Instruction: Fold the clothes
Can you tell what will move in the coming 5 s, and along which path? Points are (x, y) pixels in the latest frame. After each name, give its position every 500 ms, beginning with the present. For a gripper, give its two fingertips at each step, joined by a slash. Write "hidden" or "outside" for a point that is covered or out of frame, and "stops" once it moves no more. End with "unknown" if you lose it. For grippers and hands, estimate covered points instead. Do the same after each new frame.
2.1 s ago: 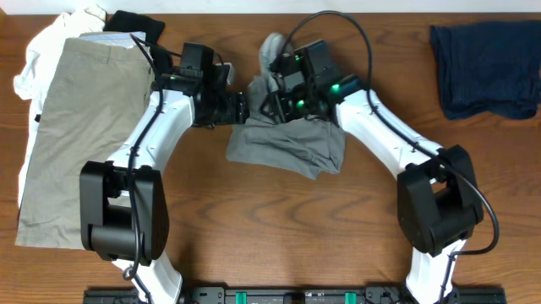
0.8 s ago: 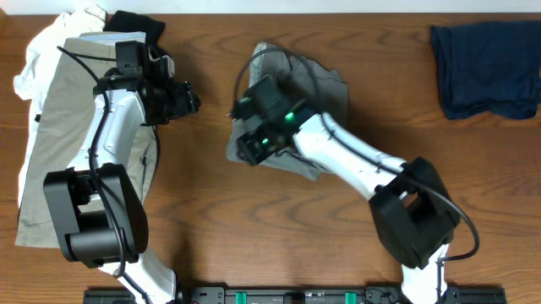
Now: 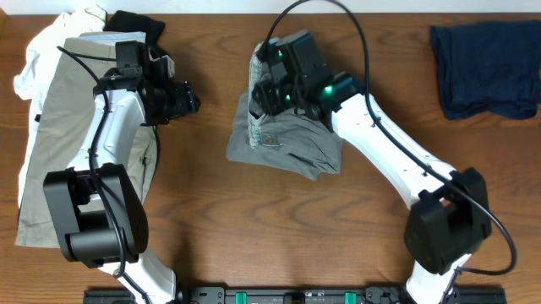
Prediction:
dark gray shorts: (291, 115) (291, 115) (291, 115) (291, 115) (291, 115) (297, 111) (325, 95) (354, 78) (365, 74) (366, 74) (369, 80)
robot's left gripper: (176, 107)/(199, 100) (176, 108)/(199, 101) (176, 108)/(199, 101) (176, 108)/(199, 101) (179, 115)/(203, 109) (189, 116)/(213, 112) stops
robot's right gripper: (254, 92)/(270, 86) (265, 87)/(279, 84) (245, 89)/(256, 86) (229, 107)/(250, 99) (284, 86)/(320, 84) (279, 140)/(311, 132) (294, 162)/(328, 149) (348, 121)/(385, 115) (354, 105)/(393, 100) (325, 105)/(364, 99) (325, 81)/(360, 83)

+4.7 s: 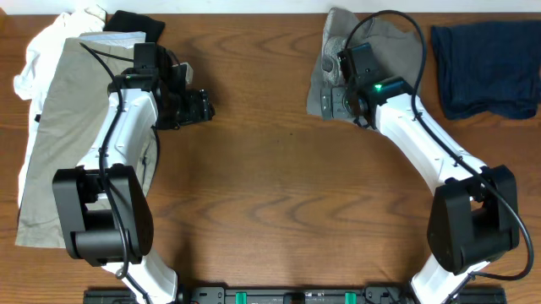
dark gray shorts: (367, 74) (370, 83) (374, 92) (379, 98) (381, 100) (382, 100) (383, 99) (390, 93) (403, 61) (443, 37) (484, 13)
robot's right gripper: (328, 102)/(367, 100) (322, 91)/(355, 93) (334, 124)/(371, 124) (340, 125)/(379, 121) (324, 112)/(361, 108) (328, 116)/(362, 111) (349, 110)/(350, 109) (359, 95)/(360, 95) (400, 49)/(400, 49) (460, 2)/(460, 2) outside

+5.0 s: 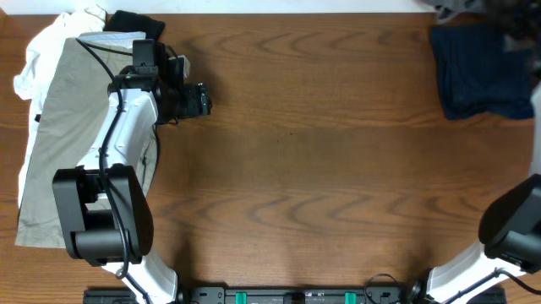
dark gray shorts: (484, 13) (473, 17) (487, 16) (491, 27) (490, 56) (490, 60) stops
robot's left gripper: (183, 105)/(211, 101) (182, 100)/(211, 96) (182, 93)/(210, 90) (182, 91)/(210, 87) (182, 91)/(210, 86) (182, 91)/(210, 86) (182, 91)/(210, 86) (181, 88)/(210, 84) (179, 86)/(210, 82) (175, 87)/(210, 81) (174, 87)/(209, 82)
robot's right gripper: outside outside outside (534, 16)/(535, 16) (476, 89)/(500, 70) (467, 80)/(481, 66) (472, 5)/outside (483, 32)/(524, 39) (473, 57)/(511, 63) (490, 29)/(533, 33) (412, 8)/outside

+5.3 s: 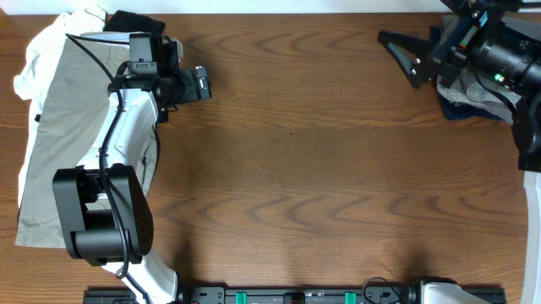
robot's left gripper: (174, 87)/(209, 82) (174, 87)/(209, 82) (174, 87)/(209, 82) (174, 87)/(209, 82) (174, 87)/(209, 82) (174, 87)/(209, 82) (174, 87)/(209, 82) (174, 87)/(209, 82) (153, 68)/(196, 68) (136, 109)/(187, 118) (152, 152)/(199, 162)
robot's right gripper: (379, 36)/outside (401, 28)/(454, 11) (406, 103)/(460, 95) (396, 160)/(444, 154) (398, 163)/(446, 158) (393, 170)/(439, 166) stops

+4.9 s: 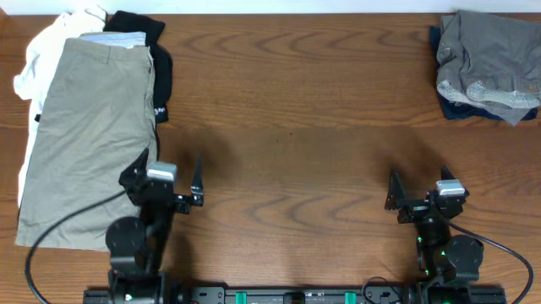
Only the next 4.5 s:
robot's left gripper: (150, 148)/(198, 158) (149, 157)/(198, 165) (150, 158)/(198, 166) (156, 165)/(202, 173) stops

